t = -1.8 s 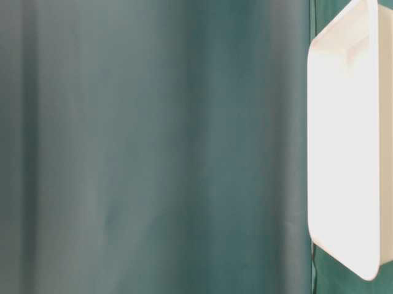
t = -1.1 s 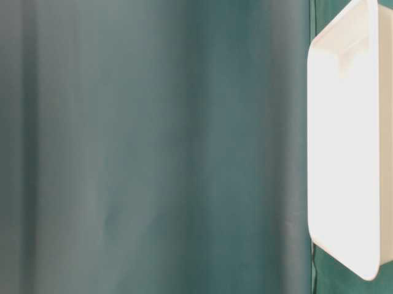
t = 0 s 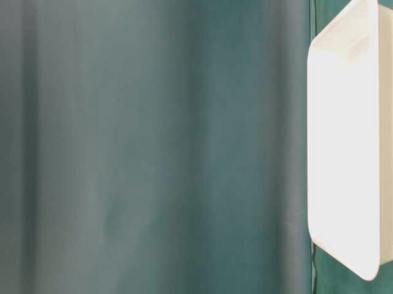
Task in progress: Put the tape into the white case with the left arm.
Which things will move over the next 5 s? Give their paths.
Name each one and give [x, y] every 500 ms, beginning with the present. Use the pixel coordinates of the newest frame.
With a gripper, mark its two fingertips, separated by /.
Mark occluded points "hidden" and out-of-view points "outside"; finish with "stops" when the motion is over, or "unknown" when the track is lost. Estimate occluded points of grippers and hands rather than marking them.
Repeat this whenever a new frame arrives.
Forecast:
robot's left gripper: outside outside outside [245, 293]/outside [255, 288]/outside [296, 271]/outside [328, 273]/outside [331, 273]/outside [343, 236]/[386, 285] [379, 170]/outside outside

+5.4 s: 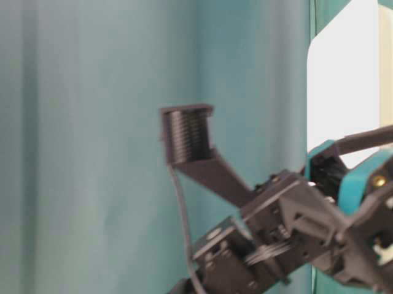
blue tape roll: hidden hidden hidden hidden [362, 170] [352, 181] [337, 199] [346, 208] [368, 209] stops
robot's left gripper: outside outside outside outside [349, 133]/[361, 135] [316, 187]/[321, 185] [311, 203]/[317, 200] [320, 207]/[328, 204] [314, 210]/[335, 203] [280, 243]/[297, 245] [290, 285]/outside

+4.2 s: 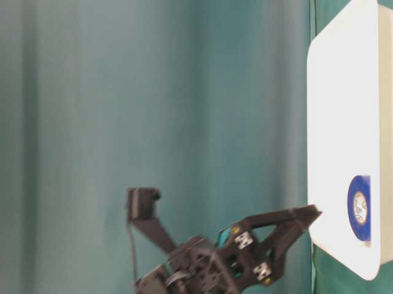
robot's left gripper: [293, 212]/[311, 207] [284, 270]/[301, 277] outside outside outside outside outside outside outside outside outside

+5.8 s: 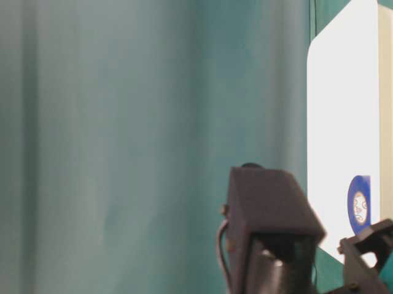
white tape roll: hidden hidden hidden [341, 175] [331, 139] [334, 135] [351, 137] [369, 140] [372, 140] stops
robot's left gripper: outside outside [374, 210]/[388, 219] [316, 162]/[323, 160] [316, 137]/[321, 132] [316, 137]/[322, 132] [324, 153]/[344, 138] [308, 156]/[327, 143] [281, 217]/[298, 218] [293, 240]/[312, 247] outside

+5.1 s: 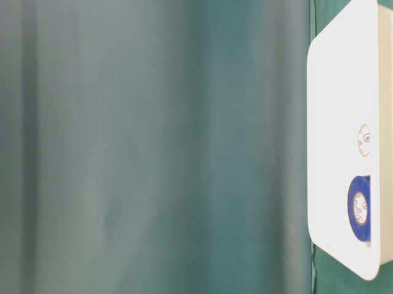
robot's left gripper: outside outside outside outside [368, 257]/outside outside outside outside outside outside outside

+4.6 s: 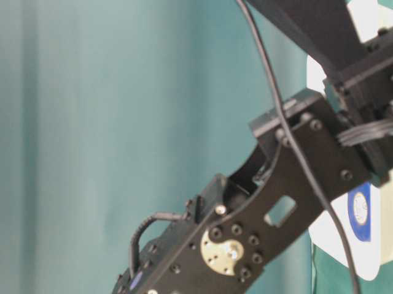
green tape roll: hidden hidden hidden [392, 140] [347, 192] [305, 189] [317, 191] [328, 192] [340, 193] stops
robot's left gripper: outside outside outside [371, 121]/[386, 126] [324, 182]/[331, 182] [293, 190]/[297, 187] [297, 197]/[301, 192] [302, 204]/[314, 191] [306, 211]/[321, 196] [281, 234]/[295, 226] [281, 292]/outside

